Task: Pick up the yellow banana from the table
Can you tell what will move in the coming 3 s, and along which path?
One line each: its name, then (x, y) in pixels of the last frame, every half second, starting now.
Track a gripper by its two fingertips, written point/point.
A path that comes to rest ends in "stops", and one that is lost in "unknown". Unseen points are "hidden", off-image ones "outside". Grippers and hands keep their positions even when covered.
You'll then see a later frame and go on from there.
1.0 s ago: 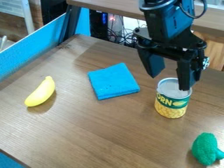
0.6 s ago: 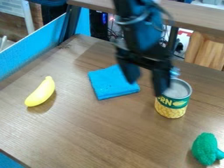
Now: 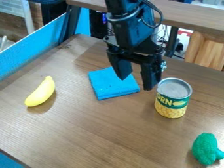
yellow banana: (42, 93) (42, 93) (42, 93) (42, 93) (47, 90) (61, 83) (76, 76)
black robot gripper: (123, 79)/(148, 89) (64, 79)/(86, 88) (33, 81)/(52, 88) (33, 88)/(52, 95) (37, 89)/(55, 97) (52, 86)/(67, 93) (67, 82)/(79, 89)

